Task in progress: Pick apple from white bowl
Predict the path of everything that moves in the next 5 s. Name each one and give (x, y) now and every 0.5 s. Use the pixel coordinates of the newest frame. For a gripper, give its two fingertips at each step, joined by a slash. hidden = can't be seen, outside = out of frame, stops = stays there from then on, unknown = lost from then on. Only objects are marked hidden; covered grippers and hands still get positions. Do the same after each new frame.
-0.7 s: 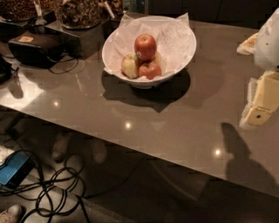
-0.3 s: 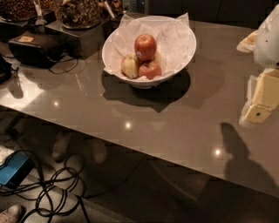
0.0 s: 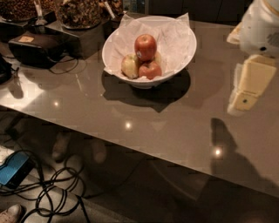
robot gripper with yellow fingers: (233, 113)/(229, 40) (221, 103)/(217, 33) (206, 94)/(206, 27) (192, 85)/(195, 21) (183, 75)/(189, 15) (174, 71)/(183, 14) (152, 59)/(170, 11) (150, 58)/(168, 11) (142, 56)/(160, 12) (136, 51)/(156, 15) (139, 47)/(158, 22)

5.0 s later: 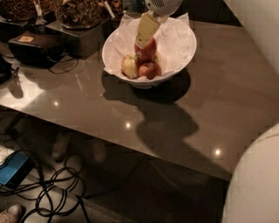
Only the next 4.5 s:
red apple with sticker: (145, 47) (145, 47) (145, 47) (145, 47) (145, 47) (145, 47) (145, 47) (145, 46) (143, 35) (141, 25)
robot gripper with yellow fingers: (139, 47)/(158, 22) (139, 53)/(158, 27) (138, 57)/(157, 31) (136, 61)/(156, 35) (135, 63)/(154, 38) (137, 63)/(152, 43) (139, 62)/(151, 45) (139, 61)/(151, 43) (138, 51)/(149, 33) (137, 42)/(148, 25)

